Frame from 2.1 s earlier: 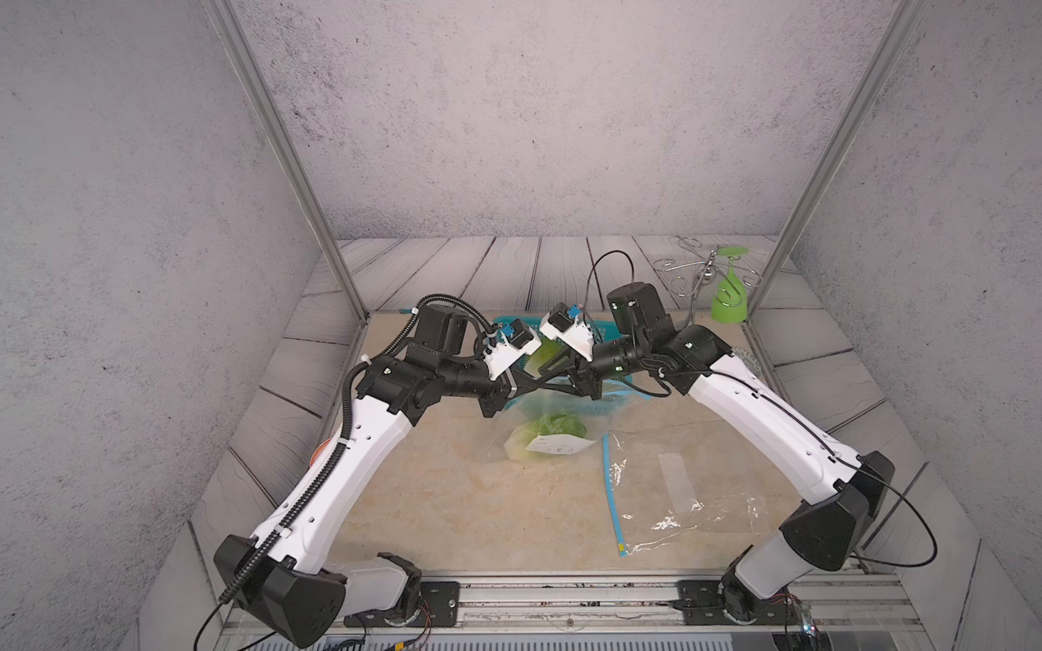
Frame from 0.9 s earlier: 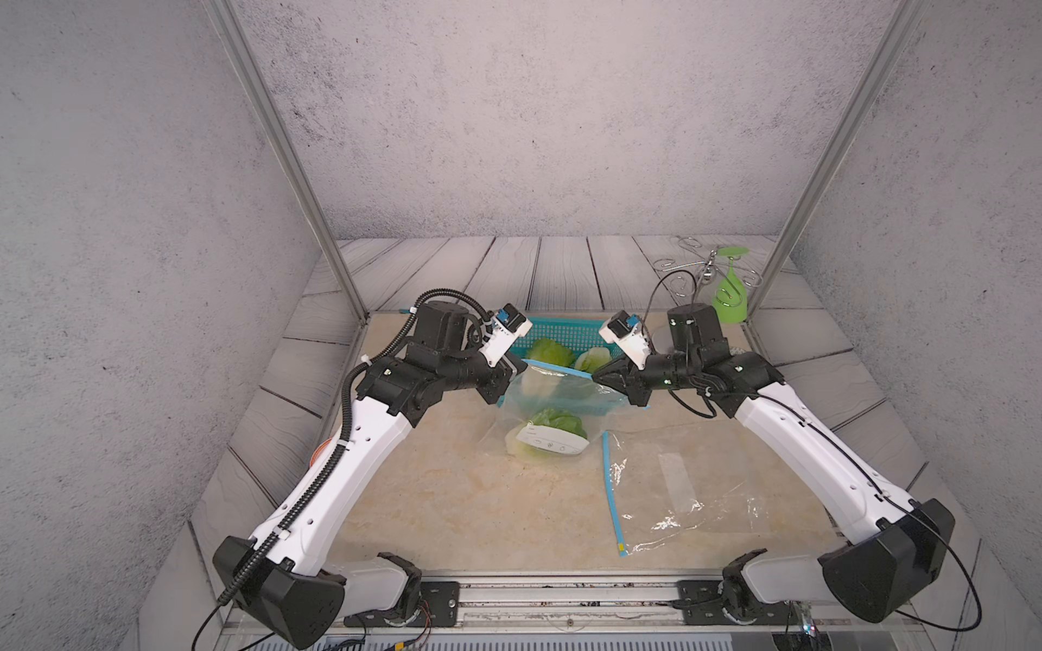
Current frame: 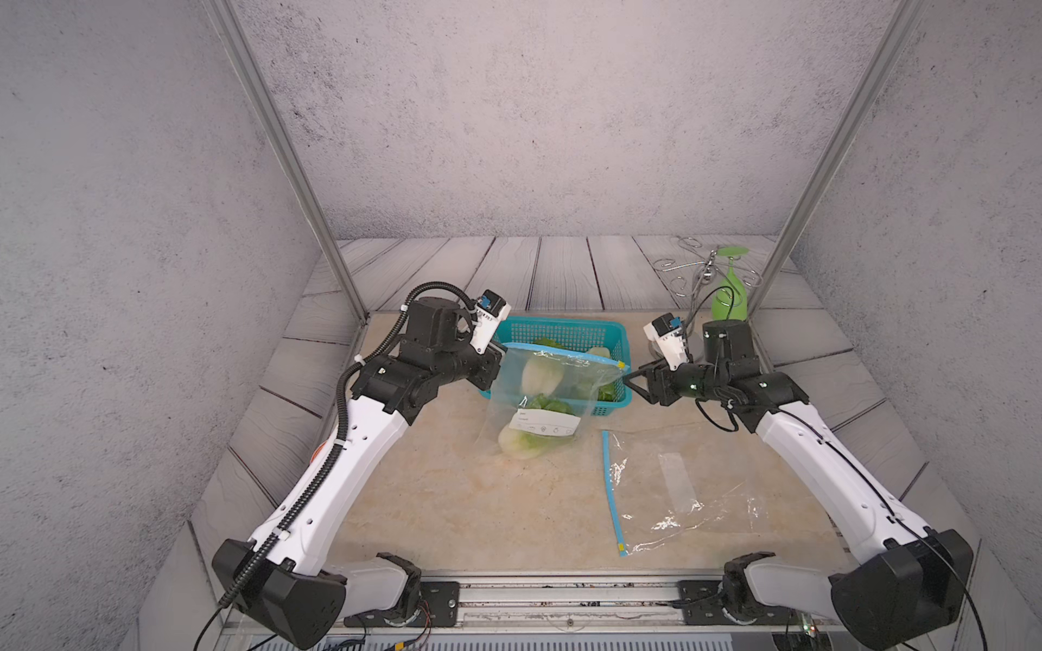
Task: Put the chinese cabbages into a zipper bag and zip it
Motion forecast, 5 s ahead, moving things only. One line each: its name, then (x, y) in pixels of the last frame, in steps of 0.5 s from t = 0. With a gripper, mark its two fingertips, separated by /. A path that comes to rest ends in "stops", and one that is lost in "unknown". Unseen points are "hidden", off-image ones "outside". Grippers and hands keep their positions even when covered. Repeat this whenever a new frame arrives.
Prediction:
clear zipper bag: (547, 397) (539, 392) (529, 395) (488, 399) (436, 422) (434, 426) (433, 426) (391, 418) stops
chinese cabbage: (536, 428) (523, 425) (519, 425) (503, 425) (435, 454) (429, 459) (427, 462) (405, 448) stops
clear zipper bag: (681, 487) (681, 487) (681, 487) (681, 487) (681, 487) (681, 487) (681, 487) (681, 487) (681, 487) (658, 469) (635, 452)
robot's left gripper: (504, 350)/(505, 350) (501, 346)/(502, 346) (497, 348)/(498, 348) (446, 355)/(446, 355) (388, 364)/(389, 364) (382, 367)/(407, 357) (463, 460)/(481, 454) (438, 436)/(453, 430) (440, 394)/(457, 390) (449, 384)/(466, 379) (452, 383)/(469, 379)
robot's right gripper: (624, 379)/(640, 371) (595, 395)/(617, 392) (557, 382)/(570, 377) (494, 396)/(496, 395) (462, 405)/(465, 406) (509, 392)/(526, 392) (544, 389)/(563, 389) (578, 396)/(599, 399) (619, 451)/(652, 451) (602, 463)/(628, 460) (616, 461)/(617, 461)

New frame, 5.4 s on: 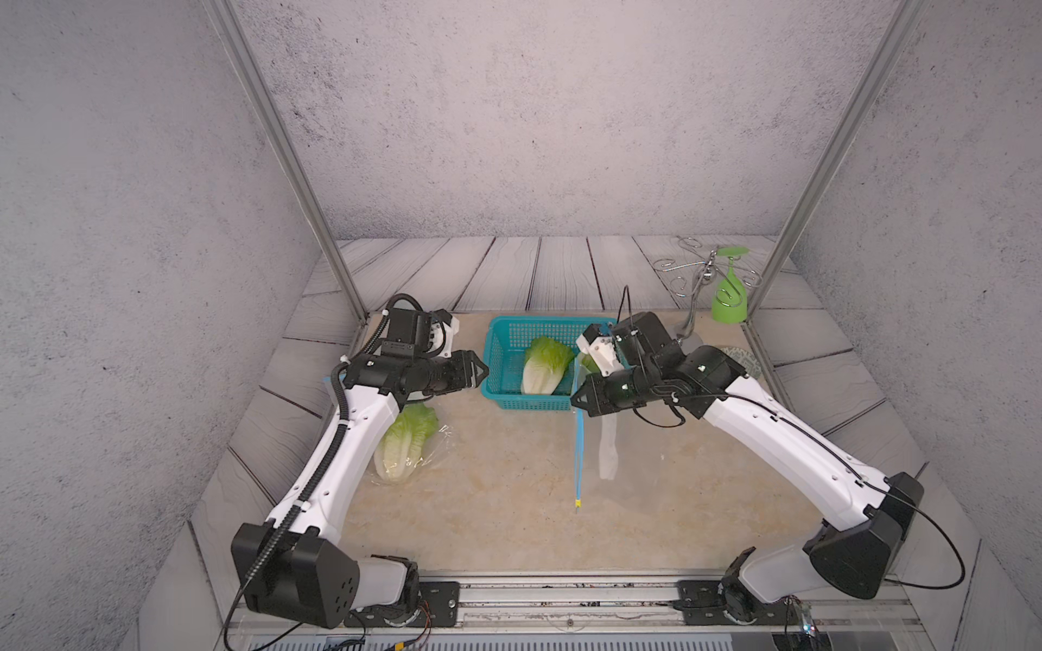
clear zipper bag: (617, 438) (596, 443) (575, 448) (575, 450) (575, 451) (580, 446) (582, 444) (583, 443) (584, 443) (593, 439) (592, 479)
robot's left gripper: (468, 376)/(488, 371) (500, 390)/(526, 384) (514, 410)/(538, 418) (522, 417)/(545, 423) (536, 422)/(536, 422) (544, 419)/(544, 419) (546, 412)/(546, 412) (550, 411)/(550, 411) (552, 413)/(552, 413) (543, 422)/(551, 422) (531, 458)/(543, 455)
robot's right gripper: (573, 402)/(573, 402) (544, 373)/(544, 373) (544, 377)/(545, 377) (543, 379)/(543, 379) (541, 379)/(543, 380) (547, 391)/(554, 394) (554, 388)/(560, 391) (552, 396)/(556, 398) (545, 396)/(549, 398) (552, 394)/(553, 395) (537, 423)/(552, 426)

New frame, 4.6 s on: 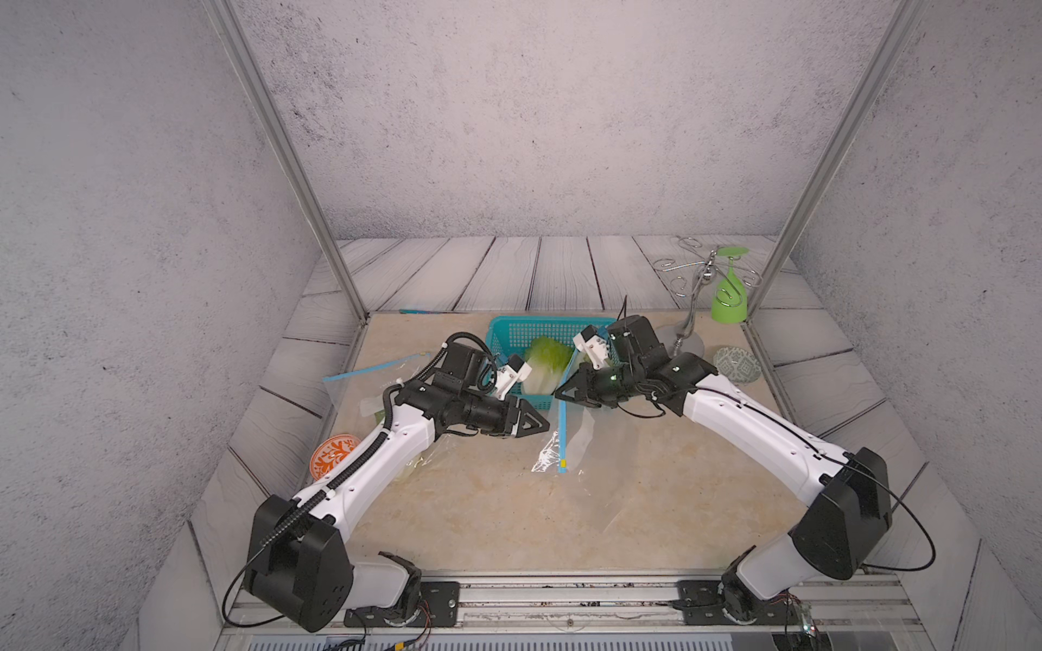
clear zipper bag: (594, 438) (591, 490) (591, 490) (590, 489) (589, 488) (589, 488) (589, 488) (589, 488) (589, 488) (588, 471) (593, 431)
robot's left gripper: (539, 427)/(548, 427) (527, 461)/(540, 458) (511, 471)/(529, 470) (510, 485)/(530, 486) (518, 490)/(536, 491) (515, 492)/(534, 493) (510, 493)/(530, 494) (514, 496)/(533, 496) (525, 494)/(540, 493) (531, 480)/(531, 480) (544, 434)/(544, 434)
robot's right gripper: (555, 396)/(556, 396) (539, 422)/(555, 426) (598, 476)/(617, 476) (598, 482)/(616, 482) (597, 481)/(615, 481) (597, 480)/(615, 481) (596, 480)/(614, 480) (595, 480)/(613, 480) (594, 479)/(612, 480) (594, 472)/(613, 473) (568, 391)/(590, 400)

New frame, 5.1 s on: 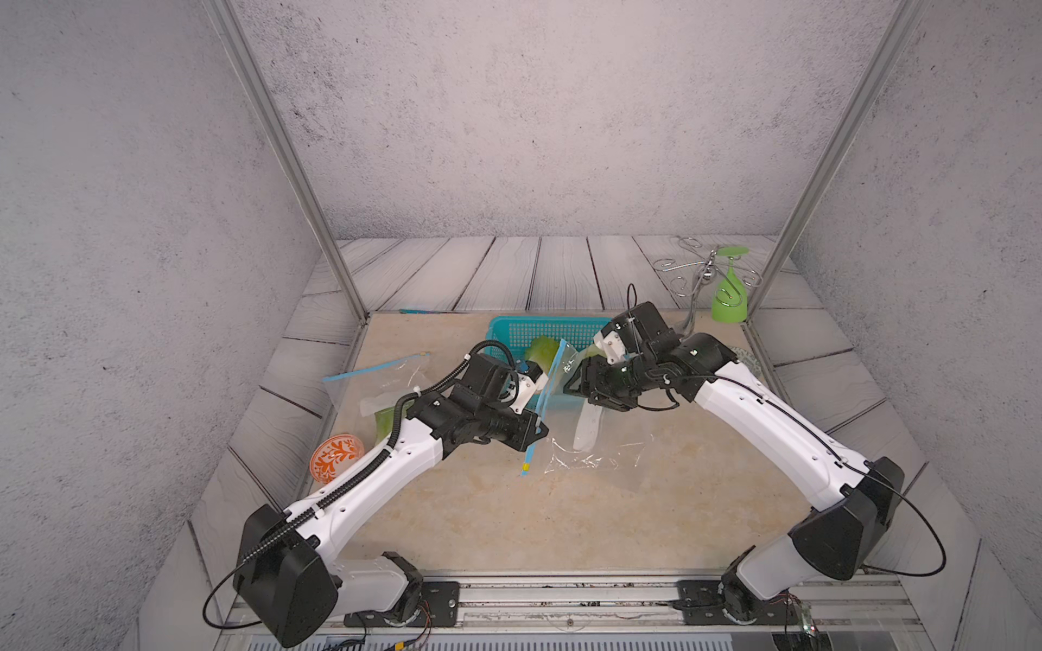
clear zipper bag: (594, 422) (597, 423) (596, 420) (594, 418) (595, 421) (602, 425) (594, 432) (593, 439) (580, 451) (542, 422) (514, 403)
robot's left gripper: (547, 432)/(547, 432) (553, 434)/(553, 434) (556, 428)/(556, 428) (555, 429)/(555, 429) (556, 424)/(557, 424) (559, 424)/(559, 424) (560, 424)/(560, 424) (559, 426)/(561, 427) (500, 410)/(519, 409) (514, 417)/(514, 417) (449, 401)/(450, 401)
robot's right gripper: (565, 390)/(588, 400) (553, 391)/(579, 403) (554, 392)/(580, 403) (548, 396)/(574, 407) (546, 399)/(575, 407) (570, 404)/(575, 405) (551, 400)/(572, 405) (558, 412)/(562, 413) (561, 414)/(561, 415) (546, 389)/(546, 390) (558, 357)/(578, 368)

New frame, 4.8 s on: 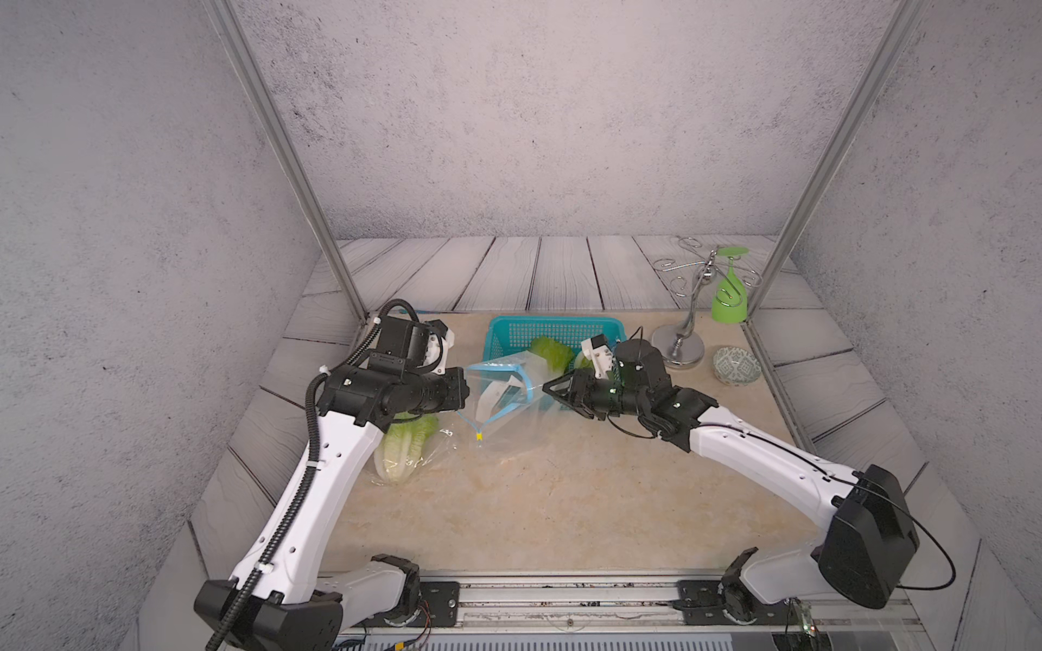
clear zipper bag: (518, 405) (508, 399) (504, 399) (511, 409) (518, 418) (519, 426) (517, 435) (514, 443) (511, 450) (508, 457) (503, 457)
chinese cabbage: (594, 371) (594, 371) (596, 367) (601, 356) (605, 345) (589, 365) (560, 406) (541, 443) (569, 463) (596, 482) (591, 479)
robot's left gripper: (467, 392)/(467, 392) (470, 391)/(470, 391) (498, 408)/(498, 408) (529, 419)/(529, 419) (516, 424)/(516, 424) (495, 423)/(496, 423) (522, 437)/(522, 437) (544, 433)/(544, 433) (556, 451)/(556, 451) (557, 463)/(558, 463) (561, 461)/(561, 461)
robot's right gripper: (545, 386)/(554, 394) (586, 349)/(616, 359) (581, 362)/(614, 370) (582, 375)/(600, 381) (588, 352)/(596, 354) (605, 416)/(612, 417) (527, 425)/(532, 426) (546, 434)/(551, 436) (614, 454)/(619, 455) (598, 479)/(602, 481) (603, 486)/(607, 487)

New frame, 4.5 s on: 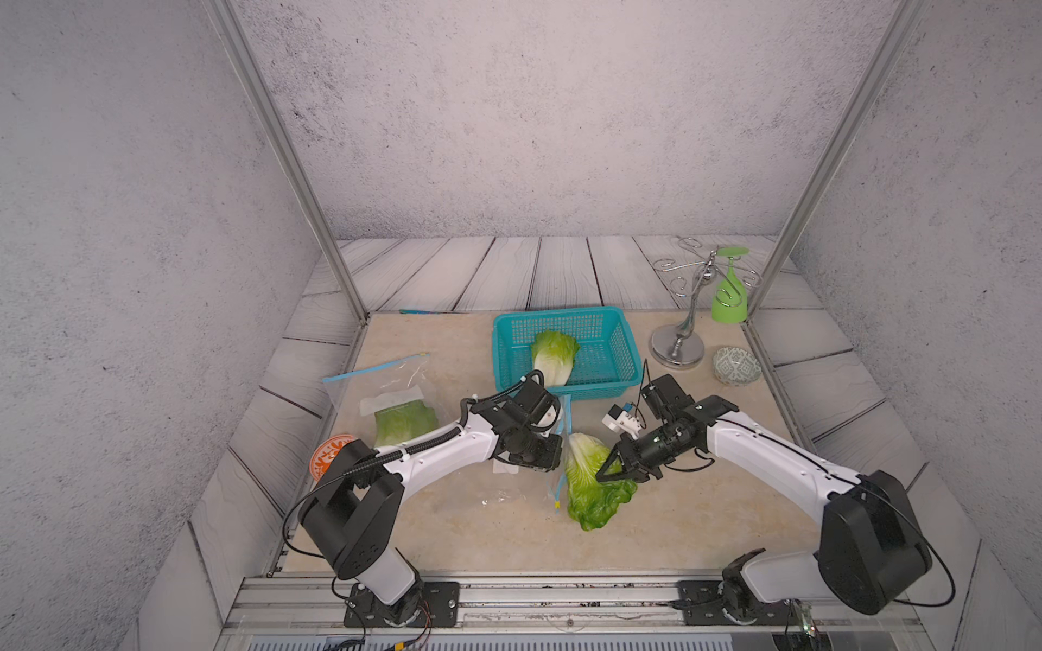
chinese cabbage: (596, 482) (591, 479) (585, 476) (586, 493) (591, 482) (585, 486) (577, 496) (573, 498) (576, 488) (571, 487) (565, 489)
robot's left gripper: (557, 463)/(558, 463) (561, 461)/(561, 461) (556, 464)/(556, 464) (547, 466)/(547, 466) (542, 466)/(544, 467) (541, 476)/(546, 477) (543, 473)/(544, 473) (547, 463)/(547, 463) (538, 465)/(538, 465) (527, 460)/(527, 460) (524, 459)/(524, 459)
robot's right gripper: (598, 479)/(602, 481) (603, 486)/(607, 487) (593, 470)/(597, 470) (588, 497)/(592, 497) (590, 482)/(594, 483) (592, 477)/(596, 478) (580, 490)/(583, 491) (576, 496)/(579, 496) (587, 481)/(589, 481) (585, 466)/(587, 465) (569, 490)/(571, 489)

